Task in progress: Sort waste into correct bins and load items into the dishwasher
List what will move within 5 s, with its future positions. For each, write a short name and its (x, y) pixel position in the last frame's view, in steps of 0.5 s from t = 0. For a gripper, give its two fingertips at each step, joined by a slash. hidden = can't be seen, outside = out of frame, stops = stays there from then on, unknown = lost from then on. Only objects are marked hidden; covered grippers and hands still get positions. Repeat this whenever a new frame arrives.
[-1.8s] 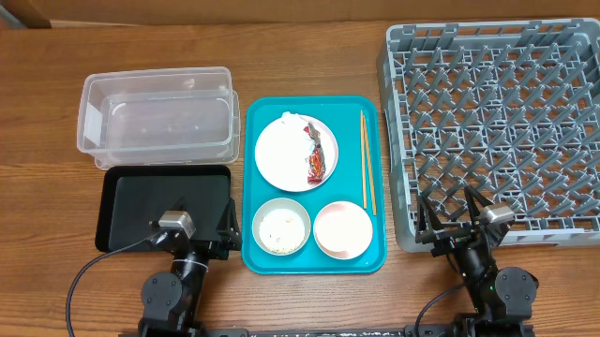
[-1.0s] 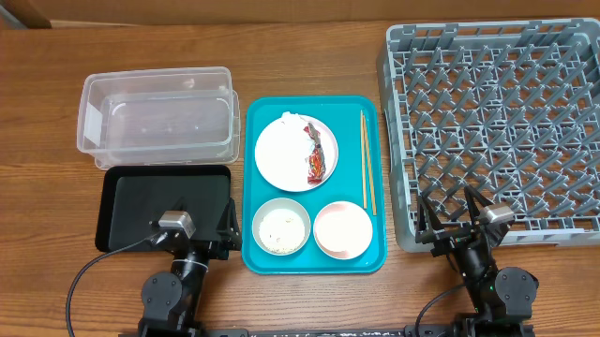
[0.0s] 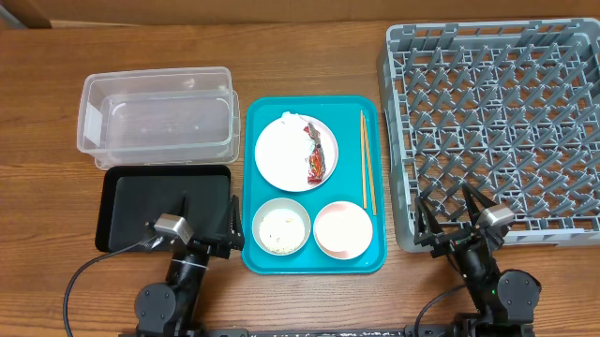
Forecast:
white cup: (343, 227) (343, 227) (343, 227) (343, 227) (342, 226) (341, 208) (341, 179) (336, 167) (381, 163) (440, 196) (435, 211)
robot's left gripper: (189, 189)/(235, 197) (196, 186)/(242, 197) (231, 159)/(272, 162) (304, 200)/(338, 211) (325, 215)/(326, 215) (320, 188)/(320, 188) (306, 153)/(306, 153) (315, 159)/(315, 159) (306, 162)/(318, 161) (278, 168)/(308, 168) (292, 182)/(327, 190)
robot's right gripper: (417, 197)/(462, 183) (419, 205)/(462, 189) (416, 170)/(456, 174) (409, 168)/(447, 174) (409, 172)/(446, 178) (409, 173)/(446, 180) (384, 175)/(409, 159) (346, 186)/(356, 166) (367, 179)/(382, 169) (447, 203)/(474, 217) (428, 198)/(473, 220)

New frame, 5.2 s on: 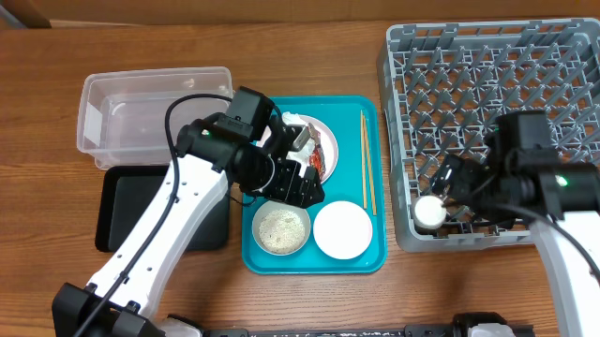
grey bowl: (281, 227) (281, 227) (281, 227) (272, 216) (232, 197) (207, 186) (187, 177) (194, 177) (202, 178) (204, 183) (207, 195)
white rice: (281, 230) (281, 230) (281, 230) (273, 220) (230, 201) (200, 202) (174, 209) stops
robot's left gripper: (286, 190)/(323, 197) (293, 202)/(313, 205) (294, 211)/(310, 211) (299, 217)/(299, 217) (263, 187)/(263, 187) (198, 171)/(198, 171) (175, 163)/(175, 163) (172, 158)/(172, 158) (192, 163)/(192, 163) (194, 177)/(194, 177) (248, 191)/(248, 191)
robot's right gripper: (433, 181)/(478, 203) (436, 164)/(479, 182) (431, 169)/(474, 188) stops

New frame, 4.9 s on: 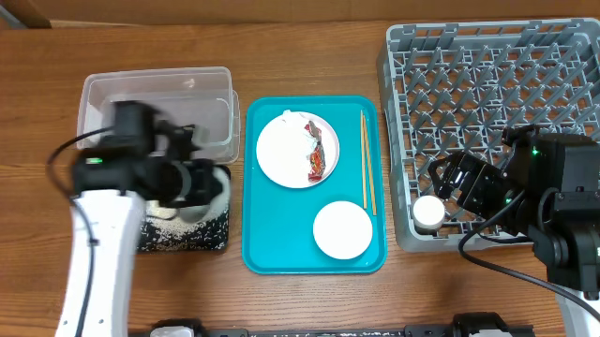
grey bowl: (201, 194) (231, 202) (262, 211) (275, 214) stops
crumpled white napkin: (295, 136) hidden hidden hidden hidden hidden (192, 126) stops
red wrapper: (316, 152) (316, 152) (316, 152) (315, 152) (315, 152) (316, 152) (316, 153) (302, 151) (289, 150) (271, 147) (235, 139)
robot's left gripper: (227, 188)/(227, 188) (288, 212)/(295, 213) (281, 153)/(314, 160) (270, 139)/(308, 143) (284, 139)/(285, 139) (187, 111)/(208, 107) (276, 113)/(304, 114) (319, 155)/(320, 155) (282, 110)/(315, 116) (290, 147)/(294, 149) (245, 103)/(245, 103)

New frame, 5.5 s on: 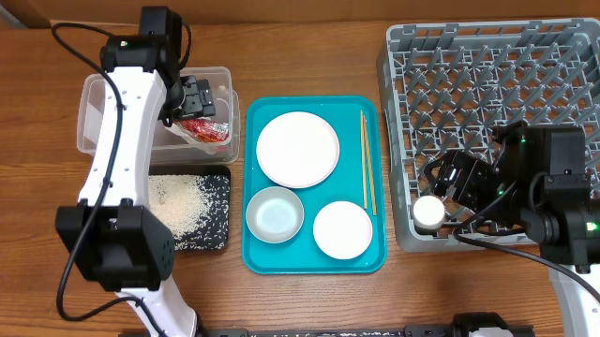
robot's left gripper: (155, 121)/(204, 112) (129, 118)/(194, 110) (133, 117)/(197, 110) (135, 117)/(198, 109) (135, 117)/(199, 110) (135, 117)/(199, 110) (135, 117)/(199, 110) (135, 117)/(199, 110) (104, 128)/(178, 122) (134, 156)/(197, 152) (148, 186)/(204, 184)
robot's right gripper: (427, 170)/(471, 190) (422, 159)/(466, 174) (412, 169)/(453, 182) (434, 161)/(491, 139) (424, 204)/(478, 184) (408, 203)/(456, 182) stops

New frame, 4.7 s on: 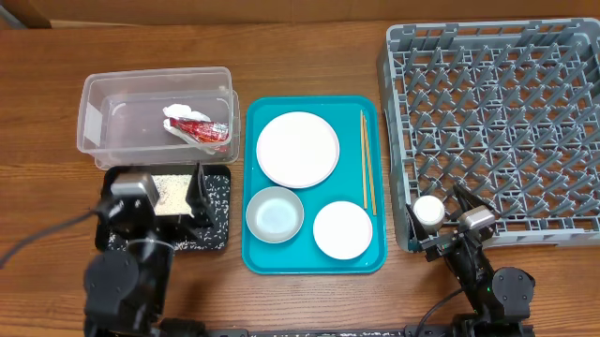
robot's left gripper: (139, 169)/(199, 166) (153, 189)/(208, 188) (170, 193)/(220, 193) (175, 199)/(224, 199) stops
robot's right gripper: (406, 205)/(453, 185) (406, 205)/(453, 185) (406, 205)/(453, 185) (406, 205)/(453, 185) (406, 205)/(453, 185) (406, 205)/(453, 185) (405, 213)/(448, 190) (414, 172)/(458, 164) (344, 216)/(380, 209) (349, 214)/(373, 209) (362, 222)/(367, 221)

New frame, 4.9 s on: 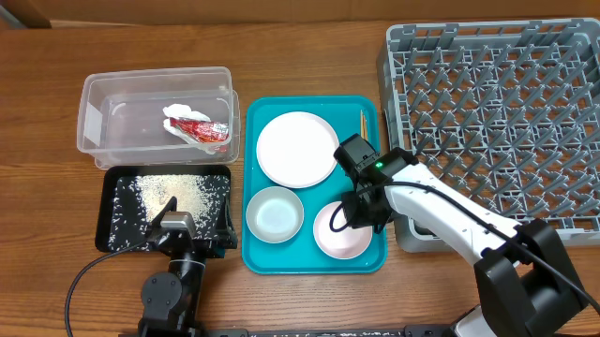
grey bowl: (275, 214) (275, 214) (275, 214) (275, 214) (275, 214) (275, 214) (275, 214) (275, 214) (275, 214) (275, 214) (309, 198)
pink bowl: (342, 230) (345, 206) (450, 117) (542, 97) (542, 110) (510, 110) (485, 115) (471, 121) (465, 126) stops
robot's right gripper: (357, 220)/(371, 218) (374, 217)/(374, 217) (486, 129)/(486, 129) (572, 130)/(573, 130) (553, 139)/(553, 139) (529, 131)/(529, 131) (499, 135)/(508, 137) (392, 134)/(425, 135) (312, 167)/(340, 167) (292, 218)/(313, 217) (337, 211)/(337, 211)

